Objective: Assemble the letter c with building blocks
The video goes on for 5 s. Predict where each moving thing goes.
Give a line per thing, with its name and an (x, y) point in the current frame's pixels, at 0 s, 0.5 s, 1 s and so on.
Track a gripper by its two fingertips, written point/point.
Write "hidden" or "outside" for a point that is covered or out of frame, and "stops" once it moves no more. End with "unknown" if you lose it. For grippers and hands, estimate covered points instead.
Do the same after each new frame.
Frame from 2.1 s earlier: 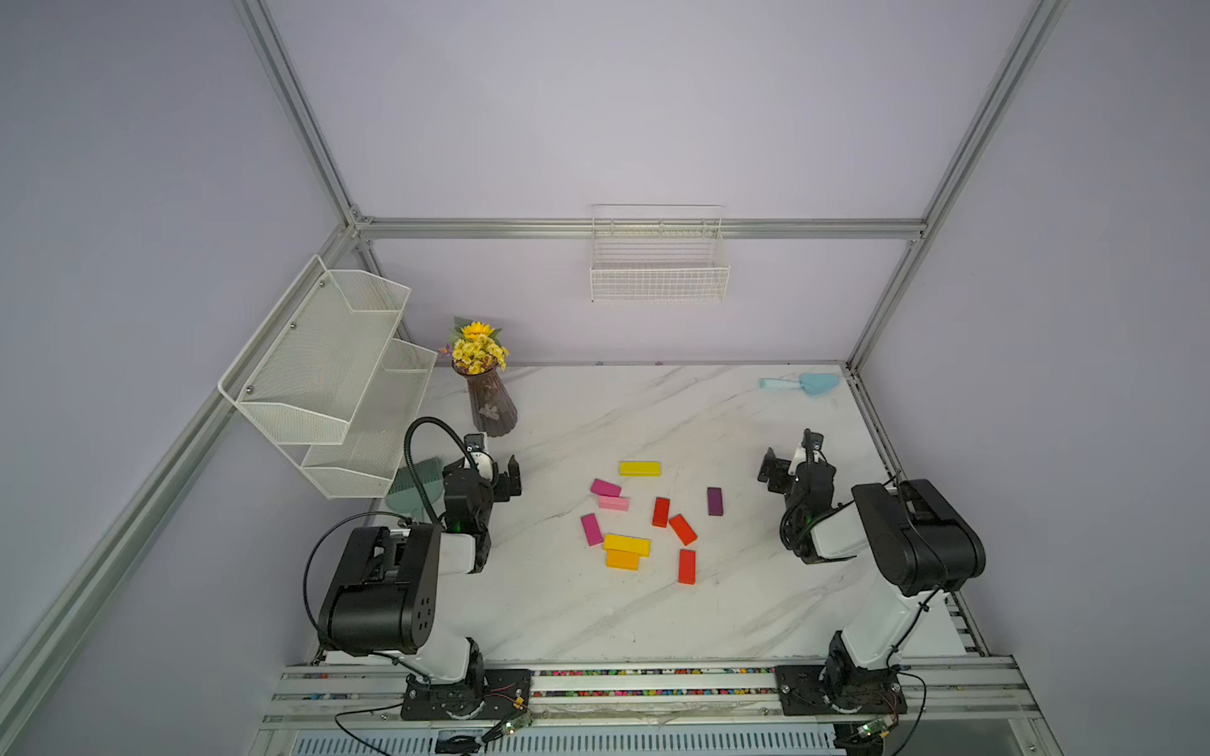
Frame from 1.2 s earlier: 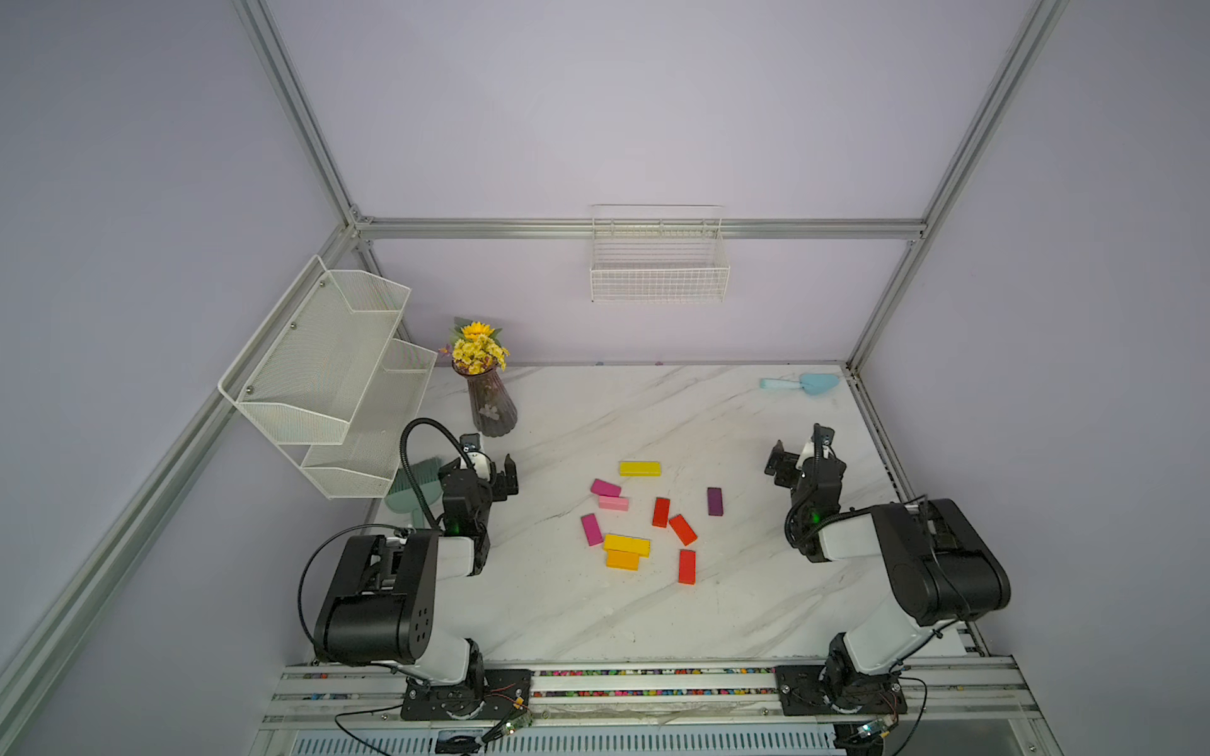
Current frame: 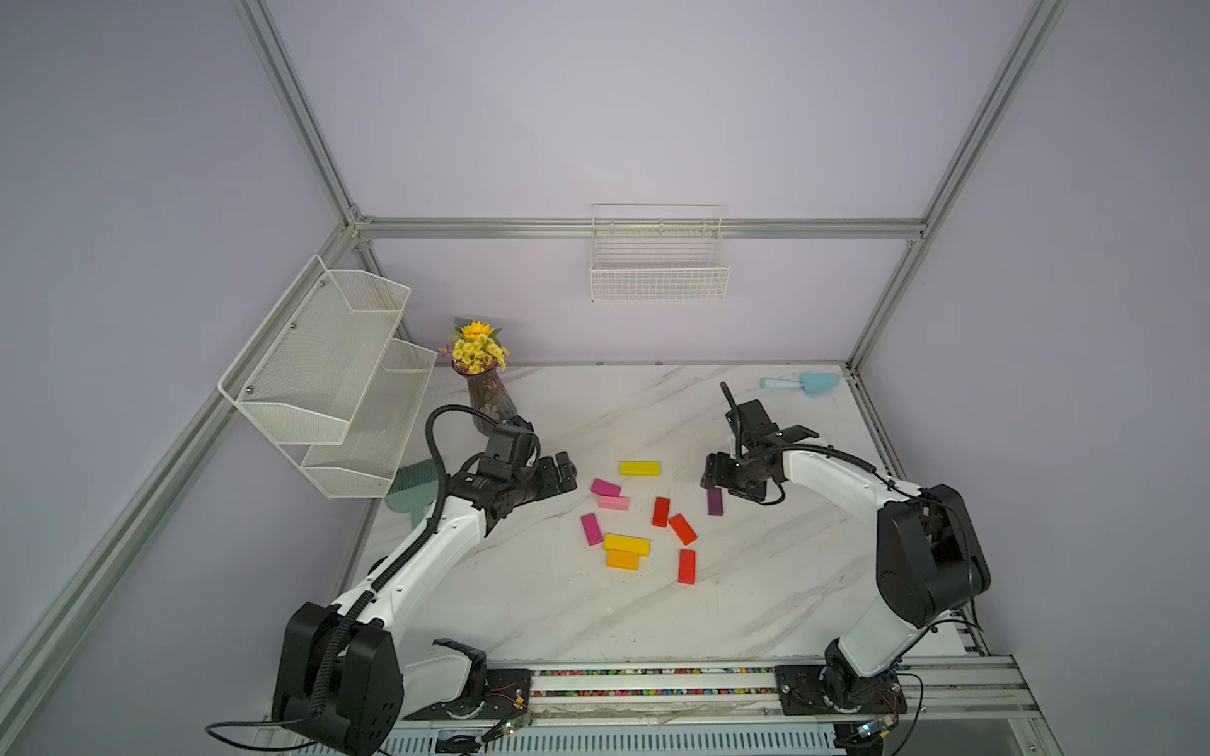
robot's left gripper: (531, 484)/(574, 470) (537, 494)/(581, 478) (536, 490)/(580, 474) (540, 487)/(583, 471) (546, 485)/(589, 469) (550, 486)/(592, 471) (553, 488)/(595, 472) stops
robot's right gripper: (701, 483)/(733, 493) (674, 516)/(703, 516) (674, 513)/(703, 511) (701, 497)/(730, 499) (706, 504)/(724, 505) (714, 504)/(727, 507) (712, 500)/(734, 513) (691, 489)/(713, 505) (693, 473)/(724, 487) stops

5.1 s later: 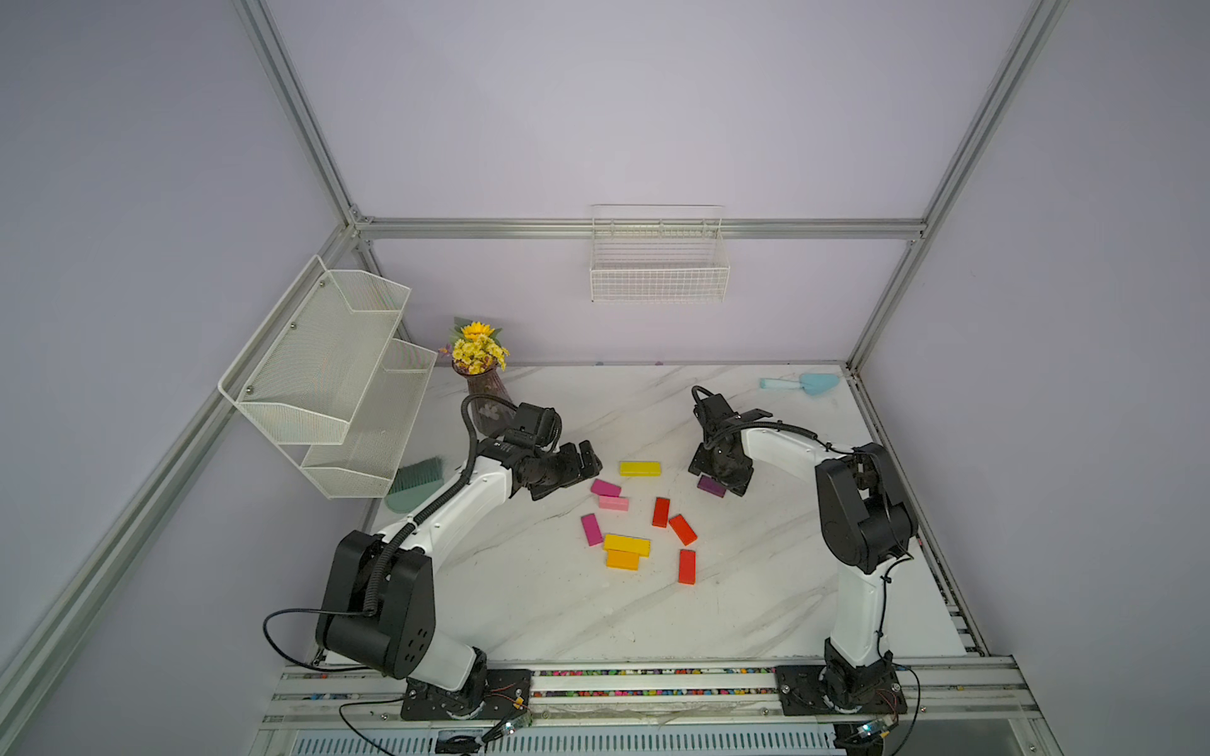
robot's right gripper: (699, 473)/(730, 488) (698, 481)/(726, 492) (701, 488)/(728, 492) (702, 491)/(729, 491) (697, 486)/(732, 488) (671, 485)/(705, 485) (662, 528)/(687, 523) (666, 529)/(688, 524) (669, 531)/(692, 525) (675, 533)/(687, 530) (672, 515)/(685, 513)

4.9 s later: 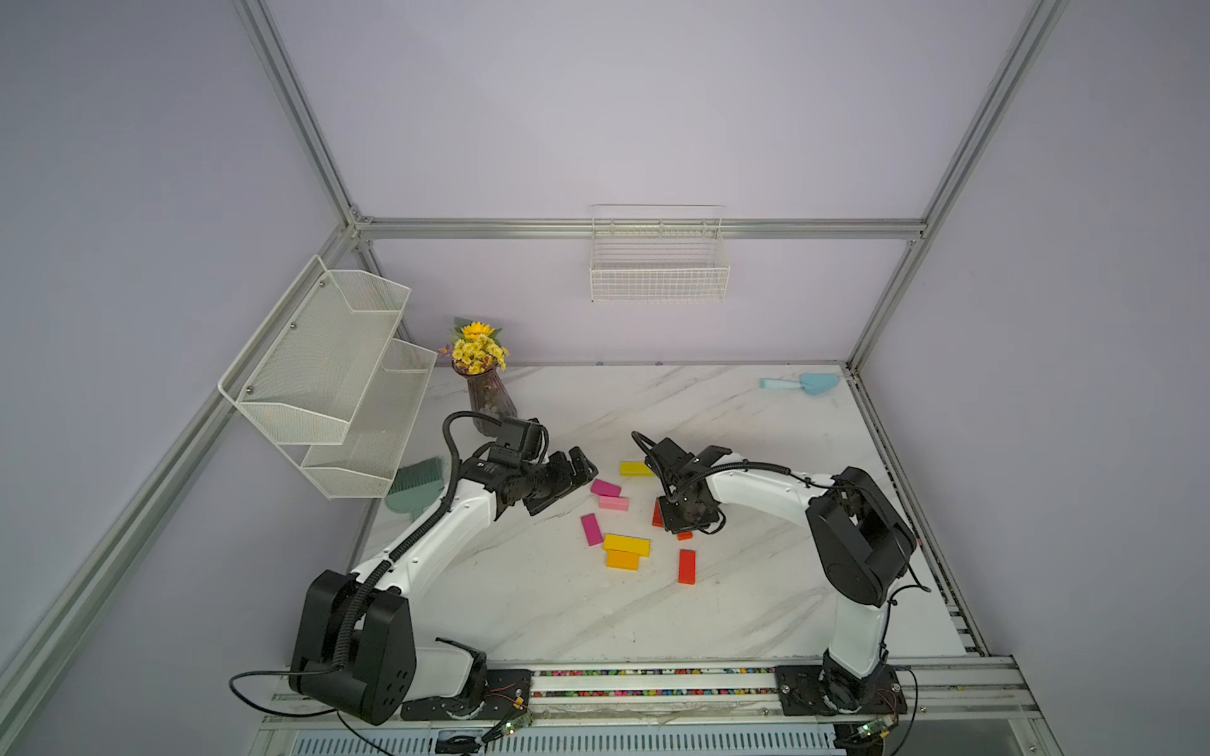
red block: (683, 525) (683, 484) (686, 486) hidden hidden (683, 490) (681, 493) (679, 493) hidden hidden (680, 491)
robot's left gripper: (559, 494)/(596, 471) (562, 494)/(598, 470) (563, 494)/(599, 470) (564, 494)/(600, 471) (566, 492)/(601, 469) (566, 493)/(602, 469) (568, 492)/(603, 468) (571, 491)/(606, 467) (575, 495)/(608, 469) (577, 491)/(610, 465) (587, 484)/(621, 459)
robot's right gripper: (675, 526)/(688, 524) (674, 485)/(686, 483) (678, 487)/(689, 482) (679, 487)/(692, 480) (669, 489)/(692, 476) (653, 490)/(677, 479) (658, 497)/(682, 487) (653, 497)/(684, 496) (646, 507)/(676, 514) (647, 500)/(677, 508) (665, 489)/(695, 499)

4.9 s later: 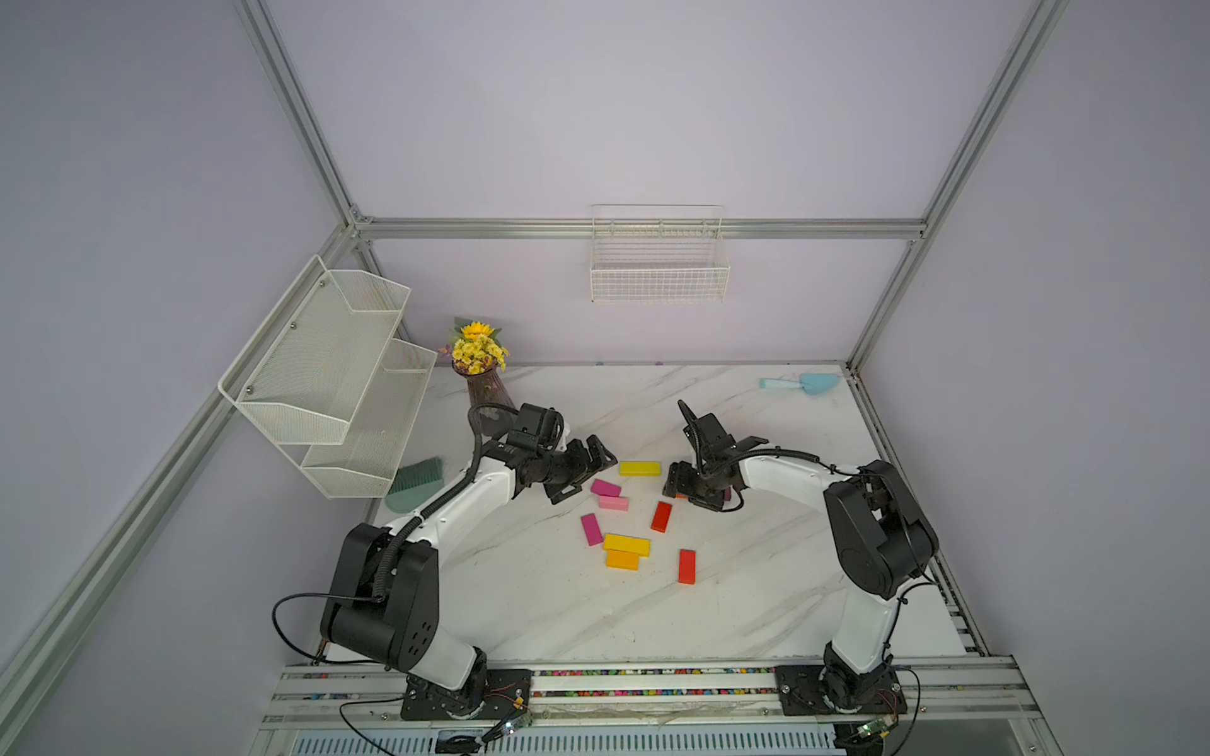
robot's left gripper: (583, 486)/(616, 461) (617, 477)/(652, 455) (654, 479)/(689, 460) (671, 487)/(706, 468) (672, 486)/(707, 467) (678, 487)/(714, 467) (682, 490)/(717, 470) (675, 473)/(714, 457) (607, 472)/(649, 456) (534, 492)/(570, 462) (522, 493)/(554, 459)
robot's right gripper: (663, 492)/(692, 502) (695, 464)/(723, 479) (730, 472)/(757, 493) (739, 470)/(764, 492) (742, 470)/(767, 492) (741, 469)/(766, 491) (743, 470)/(768, 493) (740, 465)/(766, 485) (666, 456)/(694, 460) (633, 472)/(660, 460) (626, 473)/(651, 458)

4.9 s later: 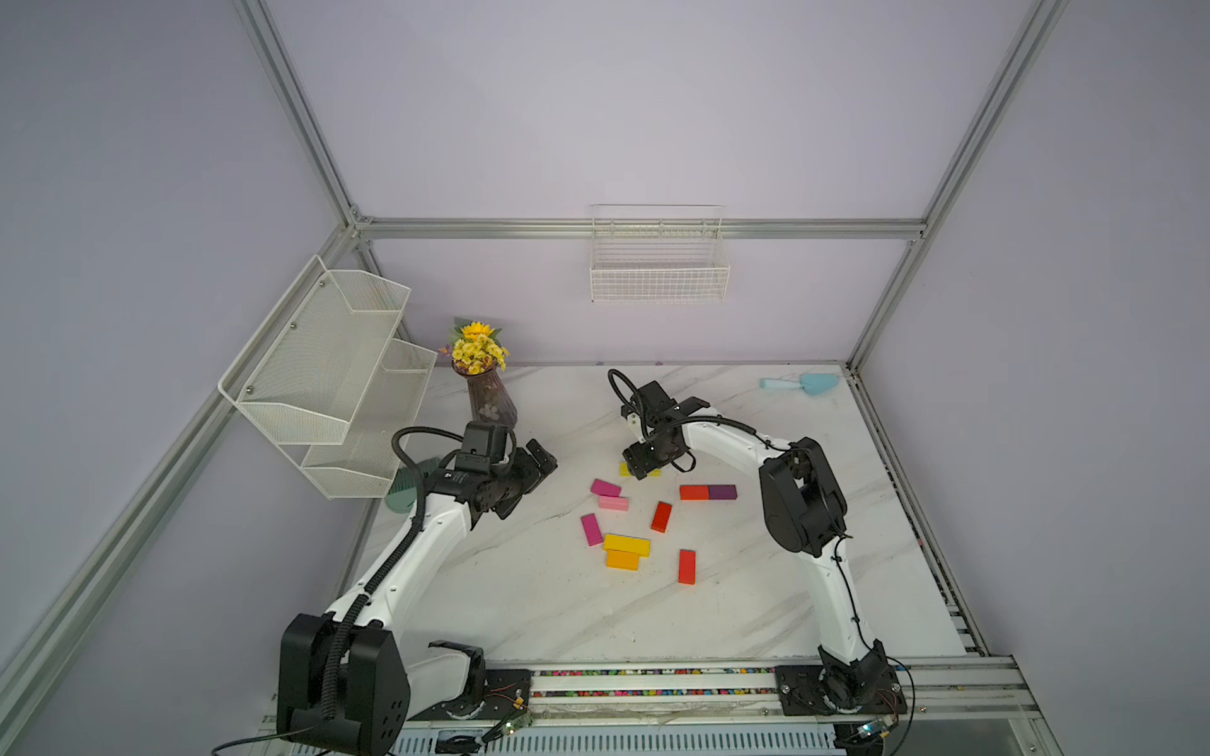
yellow block: (639, 469) (641, 470) (654, 472) (681, 477) (689, 492) (693, 509) (697, 526) stops
robot's left gripper: (522, 493)/(554, 460) (524, 493)/(556, 459) (532, 492)/(562, 459) (542, 495)/(572, 462) (572, 512)/(606, 480) (569, 508)/(605, 476) (575, 507)/(611, 476) (581, 505)/(617, 475) stops
robot's right gripper: (628, 472)/(653, 458) (626, 476)/(648, 463) (634, 476)/(645, 471) (663, 464)/(676, 463) (707, 520)/(721, 521) (705, 526)/(719, 527) (694, 528)/(707, 529) (686, 523)/(699, 524) (679, 518)/(705, 521) (680, 513)/(716, 523) (671, 521)/(710, 536)

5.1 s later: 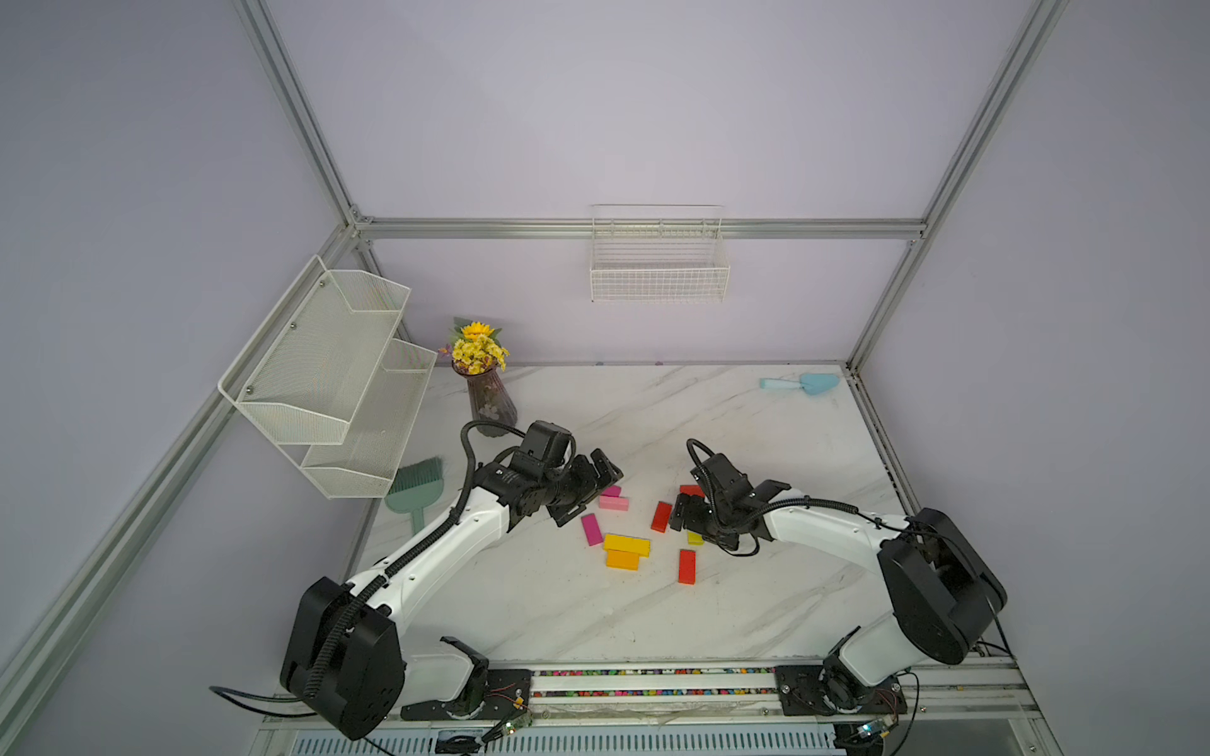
red block: (686, 565) (686, 565) (686, 565) (686, 565) (686, 565) (685, 566) (676, 568) (662, 571) stops
robot's right gripper: (671, 519)/(708, 534) (667, 508)/(702, 525) (666, 503)/(699, 521) (667, 499)/(699, 518) (670, 500)/(701, 520) (678, 529)/(708, 552) (643, 540)/(673, 563) (654, 530)/(681, 556) (676, 532)/(702, 562) (677, 526)/(699, 557) (676, 518)/(696, 550)

